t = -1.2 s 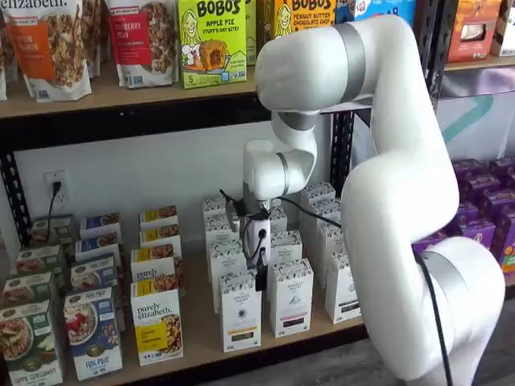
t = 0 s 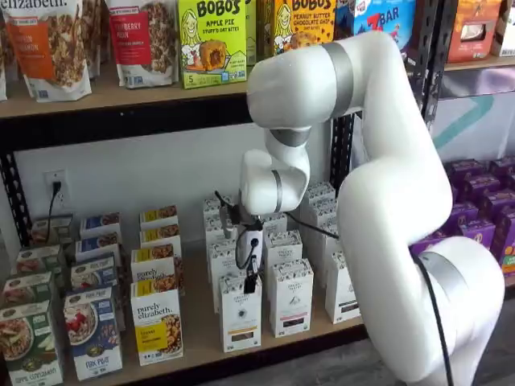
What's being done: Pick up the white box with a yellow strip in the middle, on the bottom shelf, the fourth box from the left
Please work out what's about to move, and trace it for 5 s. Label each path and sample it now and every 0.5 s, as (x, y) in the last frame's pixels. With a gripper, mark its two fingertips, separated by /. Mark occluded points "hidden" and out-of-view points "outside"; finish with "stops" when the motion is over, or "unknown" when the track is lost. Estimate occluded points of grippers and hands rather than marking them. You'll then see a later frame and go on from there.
white box with yellow strip: (241, 311) (241, 311) (241, 311) (241, 311) (241, 311) (241, 311) (241, 311) (242, 314) (244, 320) (250, 325) (254, 321)
gripper: (249, 290)/(241, 265) (250, 287)/(243, 263) (249, 289)/(242, 267) (246, 298)/(239, 275) (244, 302)/(237, 279) (243, 301)/(238, 284) (243, 302)/(238, 285) (242, 301)/(238, 288) (245, 306)/(241, 293) (253, 311)/(248, 297) (259, 307)/(254, 292)

